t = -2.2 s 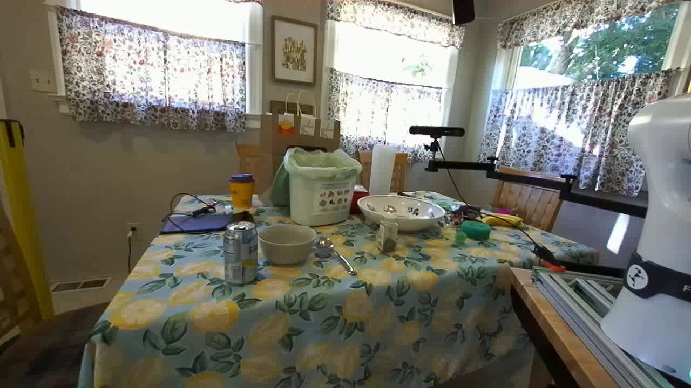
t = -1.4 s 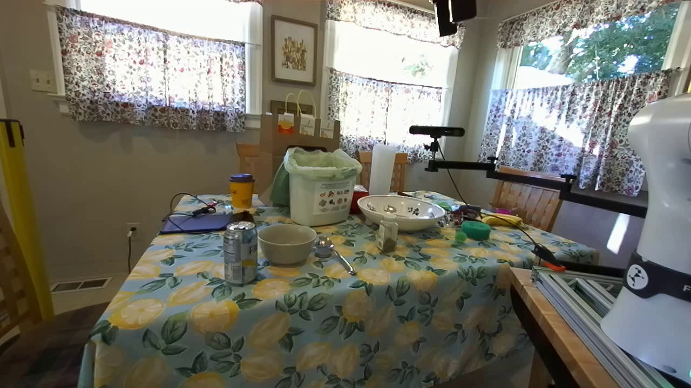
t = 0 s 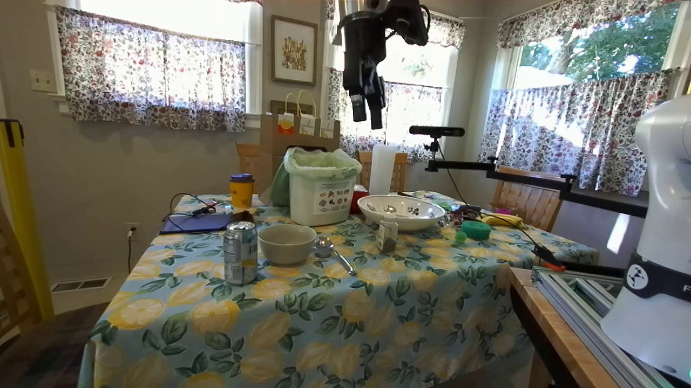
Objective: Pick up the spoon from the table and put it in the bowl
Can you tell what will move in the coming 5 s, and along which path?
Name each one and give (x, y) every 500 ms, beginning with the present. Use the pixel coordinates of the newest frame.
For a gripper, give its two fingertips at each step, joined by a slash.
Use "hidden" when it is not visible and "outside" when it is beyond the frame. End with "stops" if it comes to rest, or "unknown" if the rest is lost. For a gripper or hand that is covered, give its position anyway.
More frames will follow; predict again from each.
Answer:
gripper: (376, 129)/(361, 123) (380, 135)/(364, 129) (379, 159)/(363, 159) (373, 191)/(355, 191) (367, 201)/(347, 199) (368, 207)/(348, 206) (364, 216)/(344, 216) (359, 221)/(338, 217) (357, 221)/(337, 216) (358, 221)/(337, 217) (357, 225)/(337, 222)

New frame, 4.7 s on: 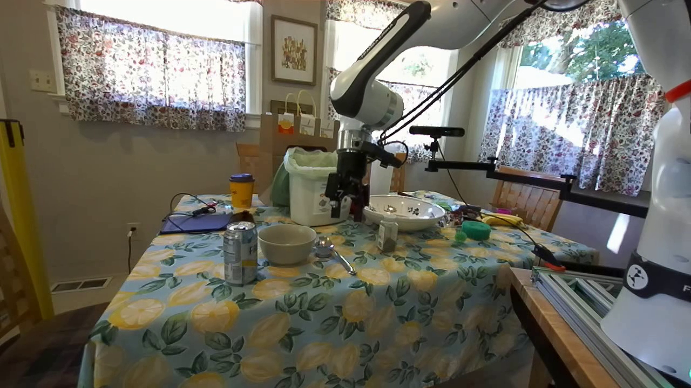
gripper: (357, 222)/(337, 219) (356, 226)/(336, 224) (349, 229)/(329, 226) (347, 234)/(330, 231) (350, 226)/(330, 226) (352, 226)/(330, 230) (352, 233)/(328, 238) (354, 234)/(329, 238) (360, 245)/(335, 249) (357, 251)/(330, 254) (353, 251)/(333, 253)

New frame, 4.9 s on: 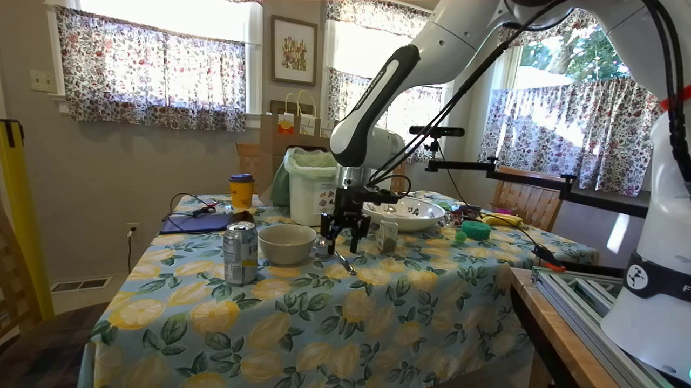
metal spoon: (335, 255) (335, 255) (335, 255) (335, 255) (337, 253) (335, 252) (329, 227) (330, 219) (325, 228) (317, 222) (314, 227)
gripper: (353, 252)/(332, 254) (353, 250)/(333, 252) (352, 252)/(334, 253) (352, 254)/(336, 256) (347, 258)/(341, 259) (344, 257)/(340, 257) (338, 230)/(333, 230) (340, 222)/(336, 222) (339, 234)/(335, 234) (331, 226)/(327, 226) (326, 230)/(322, 230)

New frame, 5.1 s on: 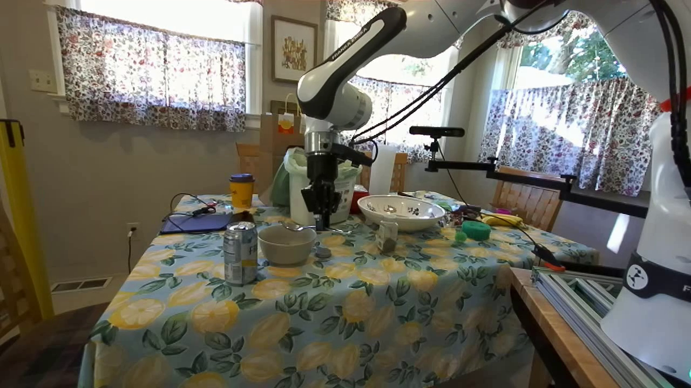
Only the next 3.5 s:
metal spoon: (314, 228) (310, 233) (308, 235) stops
gripper: (326, 231)/(322, 231) (322, 234)/(318, 235) (321, 236)/(318, 237) (322, 237)/(318, 239) (322, 235)/(315, 237) (320, 225)/(304, 229) (304, 186)/(281, 181) (303, 162)/(282, 149)

